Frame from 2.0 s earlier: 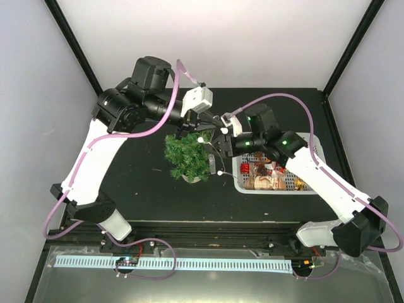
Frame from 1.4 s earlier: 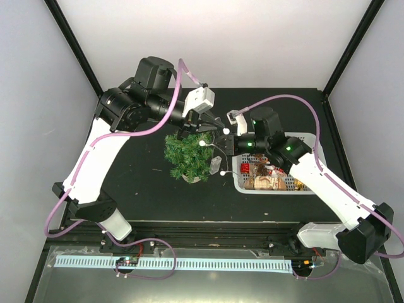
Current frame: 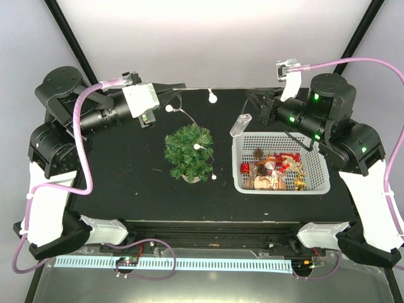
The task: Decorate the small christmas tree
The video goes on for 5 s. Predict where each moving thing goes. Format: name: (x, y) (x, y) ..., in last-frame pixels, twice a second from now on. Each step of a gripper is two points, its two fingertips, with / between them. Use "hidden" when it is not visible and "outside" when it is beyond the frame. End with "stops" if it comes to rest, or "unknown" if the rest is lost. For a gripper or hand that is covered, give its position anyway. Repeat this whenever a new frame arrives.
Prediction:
string lights with clear battery box: (211, 123) (210, 128) (209, 128) (205, 126) (198, 127) (192, 128) (189, 130) (186, 134) (184, 134) (182, 135) (184, 139)
robot's left gripper: (183, 86)/(183, 86) (173, 103)/(173, 103) (168, 87)/(168, 87) (155, 74)/(155, 74) (142, 87)/(142, 87) (132, 90)/(132, 90) (124, 96)/(124, 96) (117, 102)/(117, 102) (112, 103)/(112, 103) (107, 108)/(107, 108) (113, 123)/(113, 123)
robot's right gripper: (249, 91)/(249, 91) (245, 100)/(245, 100) (246, 104)/(246, 104) (236, 103)/(236, 103) (227, 103)/(227, 103) (219, 104)/(219, 104) (214, 105)/(214, 105) (209, 108)/(209, 108) (206, 107)/(206, 107) (203, 105)/(203, 105) (203, 109)/(203, 109)

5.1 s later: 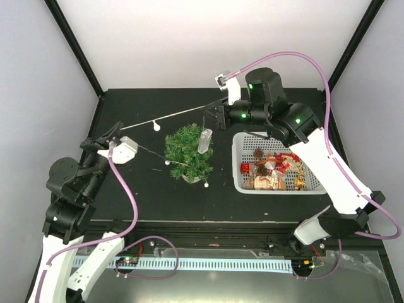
string lights with clear battery box: (184, 140) (192, 131) (218, 131) (220, 130) (231, 136) (224, 157) (211, 173) (211, 169) (207, 173) (209, 175) (206, 178)
robot's left gripper: (116, 122)/(116, 122) (122, 108)/(124, 109) (116, 101)/(117, 101) (117, 103)/(118, 104) (121, 98)/(133, 105) (126, 81)/(143, 92) (145, 87)/(162, 106) (179, 132)/(179, 152) (191, 153)/(189, 166) (192, 172)/(191, 176) (201, 167)/(195, 183)
robot's right gripper: (205, 109)/(205, 109) (222, 100)/(222, 100) (252, 90)/(252, 90) (256, 91)/(256, 91) (269, 106)/(269, 106) (256, 134)/(256, 134) (219, 163)/(219, 163) (211, 164)/(211, 164) (207, 165)/(207, 165) (206, 164)/(206, 164) (200, 163)/(200, 163)

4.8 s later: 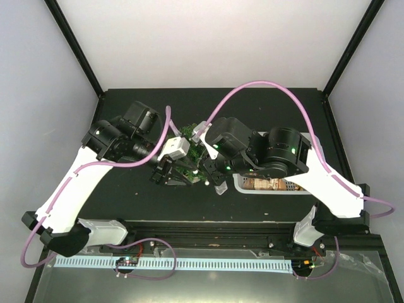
string lights with clear battery box: (211, 177) (197, 179) (194, 179) (198, 183) (187, 187) (180, 182) (172, 177) (167, 166) (163, 156) (165, 149) (167, 143)
robot's left gripper: (197, 170)/(192, 185) (205, 163)/(201, 177) (205, 171)/(204, 174) (201, 173)/(199, 176) (187, 184)/(187, 185) (175, 178)/(175, 178) (158, 174)/(158, 174) (147, 161)/(147, 161) (140, 139)/(140, 139) (142, 122)/(142, 122) (156, 116)/(156, 116)
robot's right gripper: (201, 163)/(201, 163) (199, 162)/(199, 162) (197, 162)/(197, 162) (193, 165)/(194, 163) (193, 162)/(206, 149) (200, 152)/(217, 138) (208, 145)/(228, 132) (207, 145)/(227, 132) (209, 145)/(228, 132) stops

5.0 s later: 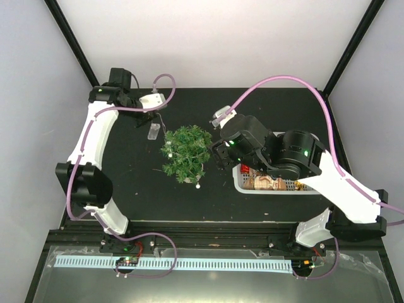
string lights with clear battery box: (167, 143) (176, 141) (182, 142) (187, 141) (191, 139) (192, 140) (191, 142) (190, 141) (191, 140) (194, 141) (197, 144)
robot's left gripper: (157, 116)/(157, 116) (174, 111)/(174, 111) (187, 112)/(188, 112) (195, 111)/(195, 111) (201, 108)/(201, 108) (203, 106)/(203, 106) (205, 106)/(205, 106) (205, 105)/(205, 106) (206, 105)/(205, 107) (205, 101)/(205, 108) (197, 94)/(202, 104)
robot's right gripper: (209, 147)/(228, 135) (212, 151)/(231, 140) (213, 152)/(233, 142) (228, 127)/(246, 125) (208, 127)/(224, 124) (202, 122)/(217, 119) (201, 118)/(216, 116) (201, 118)/(208, 117) (203, 120)/(211, 119) (217, 116)/(225, 115) (228, 129)/(237, 128)

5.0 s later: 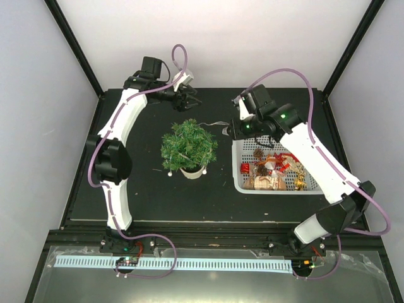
string lights with clear battery box: (197, 145) (201, 154) (200, 159) stops
robot's left gripper: (197, 93)/(201, 104) (192, 91)/(198, 104) (186, 92)/(193, 105) (180, 95)/(188, 108) (162, 92)/(174, 108) (138, 93)/(157, 112) (144, 129)/(158, 143) (140, 127)/(156, 141) (143, 131)/(158, 141) (147, 130)/(161, 138) (147, 128)/(162, 136)
robot's right gripper: (229, 131)/(237, 130) (227, 158)/(235, 157) (222, 169)/(229, 168) (218, 169)/(226, 168) (216, 166)/(228, 164) (233, 155)/(250, 152) (243, 161)/(260, 160) (243, 159)/(259, 162) (275, 150)/(287, 157) (280, 154)/(289, 162) (276, 152)/(282, 159)

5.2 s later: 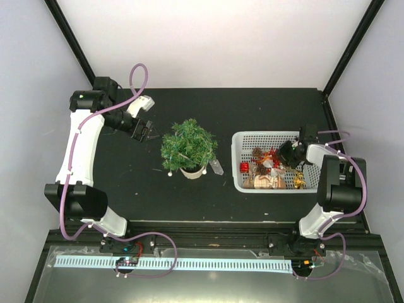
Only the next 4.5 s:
robot's left gripper: (148, 128)/(162, 136) (149, 130)/(162, 137) (150, 130)/(163, 138) (151, 130)/(164, 139) (149, 134)/(163, 143) (149, 134)/(163, 143) (149, 135)/(163, 144) (150, 136)/(163, 144) (150, 137)/(164, 145) (148, 130)/(162, 140)
robot's right gripper: (275, 154)/(278, 158) (277, 153)/(278, 155) (281, 153)/(281, 154) (280, 155)/(284, 159) (280, 147)/(284, 150) (279, 151)/(283, 155) (277, 151)/(280, 154) (276, 150)/(279, 154) (275, 151)/(277, 153) (284, 143)/(286, 145)

